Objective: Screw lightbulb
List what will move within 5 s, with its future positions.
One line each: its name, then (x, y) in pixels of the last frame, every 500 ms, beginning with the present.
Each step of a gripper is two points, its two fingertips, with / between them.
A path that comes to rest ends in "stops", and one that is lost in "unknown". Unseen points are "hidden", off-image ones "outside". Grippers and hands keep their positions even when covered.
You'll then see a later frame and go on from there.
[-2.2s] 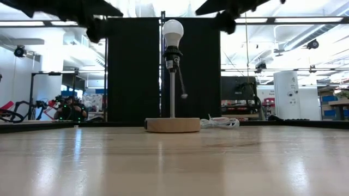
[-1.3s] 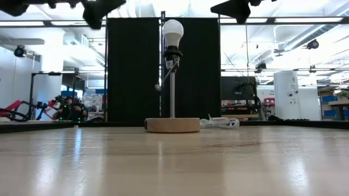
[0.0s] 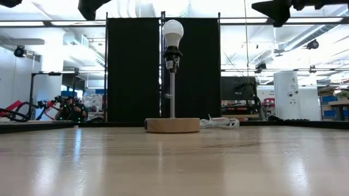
robot's left gripper: outside outside outside (139, 25)/(137, 3) (154, 58)/(157, 47) (176, 66)/(176, 57) (182, 70)/(181, 64) (182, 58)/(180, 51) (181, 57)/(177, 52) (181, 60)/(176, 54) (180, 63)/(178, 59)
robot's right gripper: outside/(250, 5) outside/(258, 20) outside/(260, 22) outside/(236, 21) outside/(199, 13) outside/(190, 16) (188, 2)/(193, 17) (188, 3)/(193, 17) (188, 3)/(193, 18) (177, 5)/(186, 18) (163, 20)/(177, 30)

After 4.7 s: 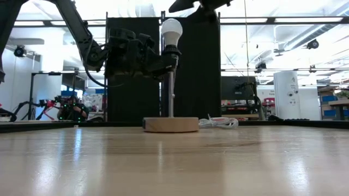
lamp with round wooden base: (171, 92) (171, 92) (171, 92) (167, 89) (171, 72) (178, 72) (178, 82) (171, 90) (166, 91) stops
white light bulb: (172, 32) (172, 32) (172, 32) (172, 26) (172, 5) (183, 0) (186, 17) (189, 33) (193, 35) (196, 34) (198, 33)
robot's left gripper: (180, 60)/(177, 55) (180, 64)/(178, 60) (180, 63)/(178, 59) (179, 58)/(176, 53) (181, 29)/(173, 23) (193, 6)/outside (195, 43)/(194, 38) (179, 62)/(184, 61) (180, 66)/(183, 69) (184, 62)/(187, 64) (185, 58)/(189, 60)
robot's right gripper: (171, 9)/(182, 20) (162, 21)/(175, 31) (164, 24)/(175, 33) (165, 19)/(172, 28) outside outside outside (183, 3)/(196, 15) (195, 7)/(209, 22) (192, 20)/(208, 39) (190, 21)/(206, 40)

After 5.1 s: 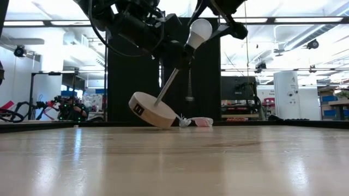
lamp with round wooden base: (165, 90) (168, 89) (172, 89) (176, 83) (178, 80) (173, 84) (170, 84) (169, 85) (170, 89) (161, 84) (164, 80)
white light bulb: (199, 33) (202, 29) (204, 25) (208, 13) (209, 9) (205, 21) (202, 27) (201, 28) (202, 28) (206, 19) (205, 14)
robot's left gripper: (185, 57)/(189, 60) (186, 56)/(190, 59) (189, 57)/(192, 59) (203, 41)/(204, 38) (204, 37)/(203, 32) (194, 51)/(197, 50) (189, 53)/(193, 54) (189, 53)/(193, 54) (190, 57)/(193, 56) (193, 47)/(191, 41) (193, 45)/(190, 39)
robot's right gripper: (189, 24)/(204, 42) (188, 27)/(200, 42) (190, 27)/(199, 41) (201, 10)/(198, 23) (208, 3)/(201, 18) (197, 8)/(208, 26) (191, 23)/(209, 40) (188, 25)/(205, 41) (191, 25)/(202, 38) (201, 16)/(201, 31) (204, 9)/(201, 30)

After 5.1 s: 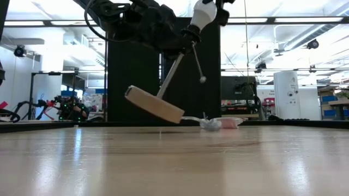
lamp with round wooden base: (165, 79) (173, 70) (160, 90) (158, 84) (156, 79) (157, 80) (159, 80) (160, 75) (164, 76) (175, 80) (172, 84)
white light bulb: (204, 14) (197, 1) (191, 32) (192, 30) (194, 28) (194, 28) (196, 25) (203, 14) (207, 7) (206, 17) (204, 26)
robot's left gripper: (194, 43)/(191, 37) (194, 34)/(194, 29) (182, 58)/(184, 55) (179, 54)/(183, 55) (179, 49)/(182, 52) (179, 49)/(182, 52) (185, 47)/(187, 46) (193, 35)/(192, 28) (197, 31)/(193, 22) (199, 45)/(199, 40) (193, 53)/(196, 52)
robot's right gripper: (204, 5)/(202, 26) outside/(227, 10) (213, 12)/(223, 30) (200, 10)/(213, 28) (190, 9)/(205, 28) (184, 18)/(197, 34) (189, 18)/(198, 31) (199, 4)/(197, 17) outside/(195, 10) outside/(204, 10) (198, 14)/(215, 30)

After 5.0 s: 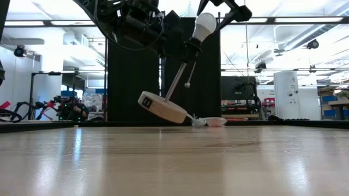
lamp with round wooden base: (172, 84) (170, 83) (170, 83) (172, 83) (174, 82) (170, 77) (157, 62) (148, 52) (152, 53) (164, 63) (170, 70)
white light bulb: (204, 26) (203, 28) (202, 26) (203, 24) (207, 19) (210, 9) (210, 2) (208, 0) (210, 0) (215, 0) (218, 0)
robot's left gripper: (193, 53)/(196, 52) (190, 51)/(194, 52) (190, 52)/(194, 52) (194, 51)/(196, 51) (197, 42)/(195, 37) (204, 33)/(198, 25) (198, 19)/(189, 8) outside (187, 2)/outside (206, 23)/(198, 13) (208, 29)/(197, 13)
robot's right gripper: (198, 14)/(215, 30) (190, 17)/(208, 34) (192, 22)/(206, 34) (196, 20)/(206, 33) (201, 13)/(204, 27) (211, 10)/(206, 21) outside/(205, 5) outside outside outside outside/(210, 1)

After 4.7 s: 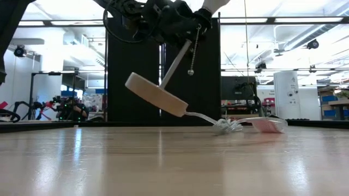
lamp with round wooden base: (170, 69) (170, 70) (170, 72) (170, 73) (172, 74) (177, 75) (184, 78) (193, 83) (196, 85) (196, 83) (191, 79)
white light bulb: (218, 0) (218, 0) (218, 0) (218, 0) (219, 0) (221, 0) (226, 6) (231, 16) (231, 20) (230, 18) (228, 13)
robot's left gripper: (205, 27)/(197, 15) (204, 21)/(189, 1) (201, 34)/(182, 14) (207, 32)/(186, 13) (214, 36)/(199, 21) (212, 32)/(204, 23) (216, 38)/(209, 30) (221, 46)/(219, 40) (223, 49)/(222, 43) (223, 48)/(222, 43) (221, 39)/(217, 32)
robot's right gripper: outside/(210, 1) outside/(211, 1) outside/(211, 2) outside/(211, 2) outside/(211, 3) outside/(213, 7) outside/(215, 11) (214, 12)/(229, 28) (219, 19)/(239, 31) (218, 17)/(234, 30) (222, 14)/(228, 27)

